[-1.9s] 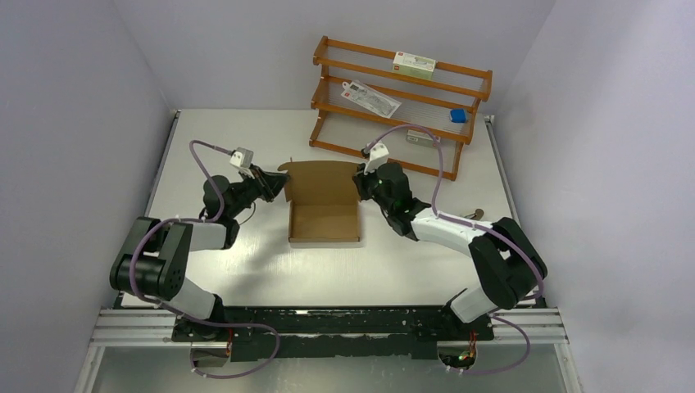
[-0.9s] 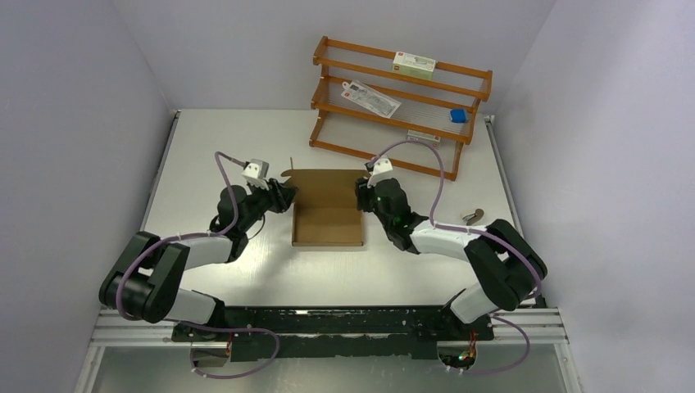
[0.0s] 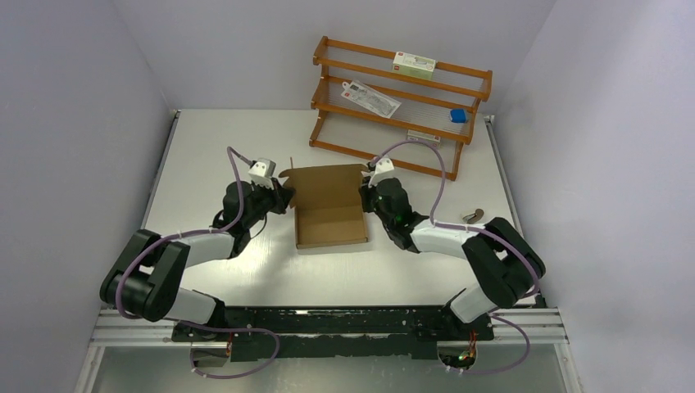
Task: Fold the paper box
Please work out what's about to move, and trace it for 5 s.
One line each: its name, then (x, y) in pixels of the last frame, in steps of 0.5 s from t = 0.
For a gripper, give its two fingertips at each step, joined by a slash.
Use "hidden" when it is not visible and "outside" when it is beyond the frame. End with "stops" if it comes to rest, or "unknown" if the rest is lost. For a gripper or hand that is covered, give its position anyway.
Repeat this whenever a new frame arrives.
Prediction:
brown cardboard box: (329, 206) (329, 198) (329, 198) (328, 199) (328, 203) (328, 210) (332, 219) (344, 221) (349, 222) stops
robot's left gripper: (295, 190)/(295, 190) (298, 183)/(299, 183) (299, 185)/(300, 185) (297, 178)/(299, 178) (298, 182)/(300, 182) (297, 190)/(299, 190) (298, 197)/(301, 196) (298, 223)/(310, 222) (286, 207)/(309, 210) (279, 176)/(306, 184) (291, 187)/(312, 201)
robot's right gripper: (359, 189)/(362, 188) (361, 187)/(362, 187) (361, 190)/(362, 190) (359, 184)/(360, 183) (359, 189)/(361, 189) (358, 197)/(361, 197) (355, 209)/(359, 208) (348, 222)/(359, 220) (351, 209)/(373, 203) (373, 199)/(393, 188) (384, 196)/(401, 181)

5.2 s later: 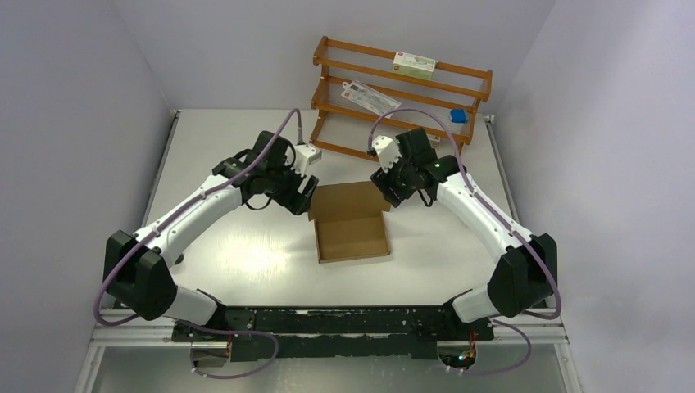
brown cardboard box: (351, 221) (351, 221) (344, 214) (343, 213) (343, 213) (341, 212) (336, 206) (334, 207) (332, 209) stops
robot's left gripper: (292, 194)/(310, 208) (299, 199)/(308, 207) (304, 205)/(305, 205) (292, 185)/(303, 193) (298, 179)/(307, 189) (305, 187)/(305, 187) (301, 184)/(302, 184) (301, 183)/(302, 183) (298, 187)/(299, 187) (298, 194)/(299, 194) (298, 205)/(299, 205)
robot's right gripper: (386, 198)/(399, 185) (389, 196)/(393, 192) (387, 196)/(387, 195) (386, 196)/(386, 195) (385, 196)/(386, 195) (383, 195)/(383, 194) (374, 189)/(375, 189) (369, 181)/(369, 181) (364, 191)/(364, 191) (363, 196)/(364, 196) (362, 204)/(363, 204)

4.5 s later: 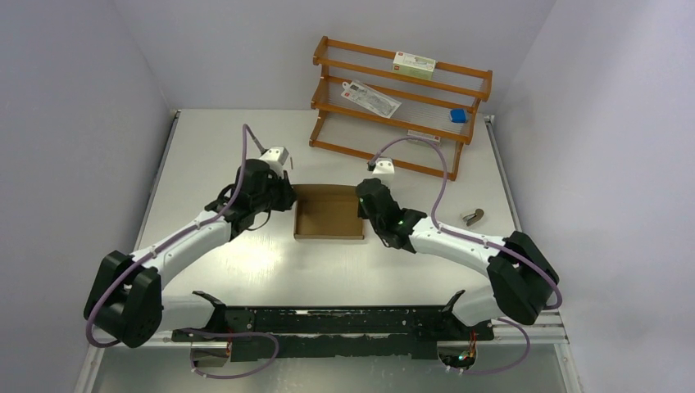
robot's left gripper: (297, 196)/(298, 196) (299, 210)/(300, 210) (297, 229)/(299, 229) (283, 229)/(296, 229) (268, 224)/(291, 224) (254, 223)/(280, 218) (265, 225)/(287, 220) (287, 226)/(292, 225) (294, 233)/(299, 231) (280, 228)/(293, 225) (284, 232)/(300, 228)
robot's right gripper: (362, 198)/(363, 198) (362, 207)/(363, 207) (360, 222)/(361, 222) (355, 227)/(370, 225) (335, 185)/(353, 180) (320, 206)/(330, 201) (323, 220)/(331, 216) (322, 220)/(331, 216) (322, 220)/(330, 217) (328, 220)/(336, 216) (360, 221)/(369, 219)

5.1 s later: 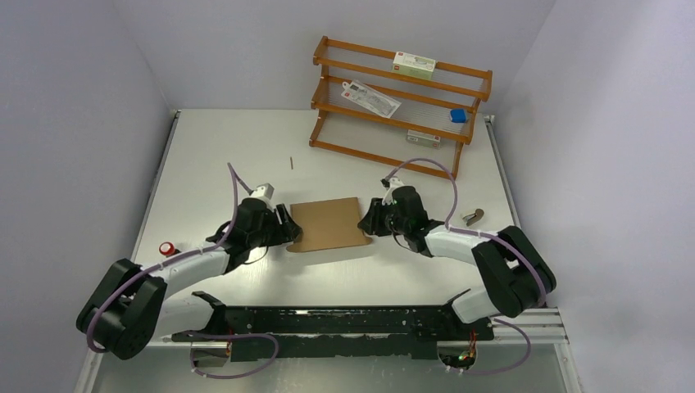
brown cardboard box: (328, 225) (327, 224) (327, 220) (328, 217) (327, 217) (326, 218) (324, 219) (324, 218) (326, 215) (329, 212) (329, 208)
robot's left gripper: (286, 231)/(300, 228) (292, 229)/(299, 227) (293, 223)/(299, 222) (292, 219)/(300, 217) (278, 213)/(297, 208) (282, 219)/(303, 214) (287, 219)/(305, 216) (291, 214)/(304, 213) (296, 212)/(308, 212) stops
robot's right gripper: (359, 224)/(366, 224) (359, 226)/(362, 226) (356, 223)/(363, 223) (356, 222)/(362, 222) (357, 213)/(369, 211) (335, 217)/(348, 209) (325, 231)/(334, 221) (320, 234)/(330, 218) (320, 235)/(329, 218) (323, 227)/(330, 214) (324, 228)/(332, 214)

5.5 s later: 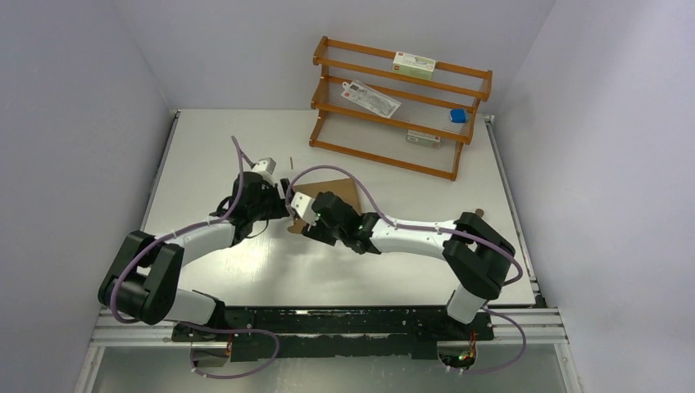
robot's left gripper: (283, 205)/(303, 203) (284, 194)/(303, 192) (288, 191)/(305, 191) (297, 190)/(309, 191) stops
robot's right gripper: (323, 229)/(332, 208) (318, 240)/(325, 217) (309, 230)/(316, 208) (308, 226)/(315, 208) (307, 220)/(311, 209) (308, 222)/(314, 209) (332, 221)/(342, 204) (337, 219)/(347, 204) (324, 236)/(332, 216) (332, 230)/(335, 218) (327, 221)/(328, 221)

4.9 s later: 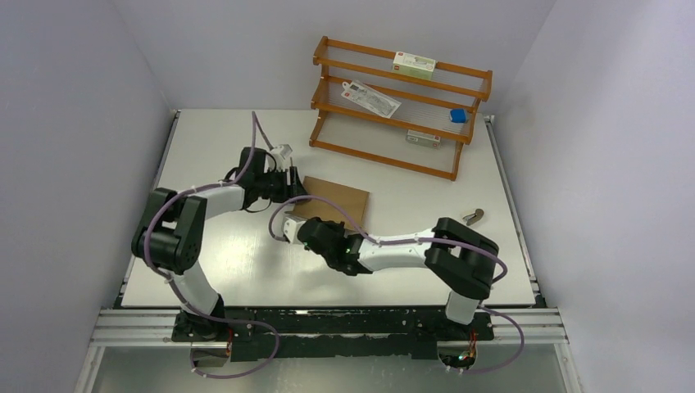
brown cardboard box: (330, 207) (314, 206) (317, 204) (321, 207) stops
robot's left gripper: (298, 197)/(311, 198) (267, 147)/(288, 148) (247, 158)/(271, 162) (260, 174)/(280, 180) (264, 168)/(286, 179) (270, 175)/(286, 185) (274, 180)/(285, 186) (282, 184)/(286, 187) stops
robot's right gripper: (329, 222)/(329, 221) (311, 208)/(311, 208) (325, 189)/(326, 189) (326, 194)/(328, 189) (344, 187)/(355, 176) (361, 202)/(372, 197) (361, 201)/(368, 198) (361, 200)/(362, 199) stops

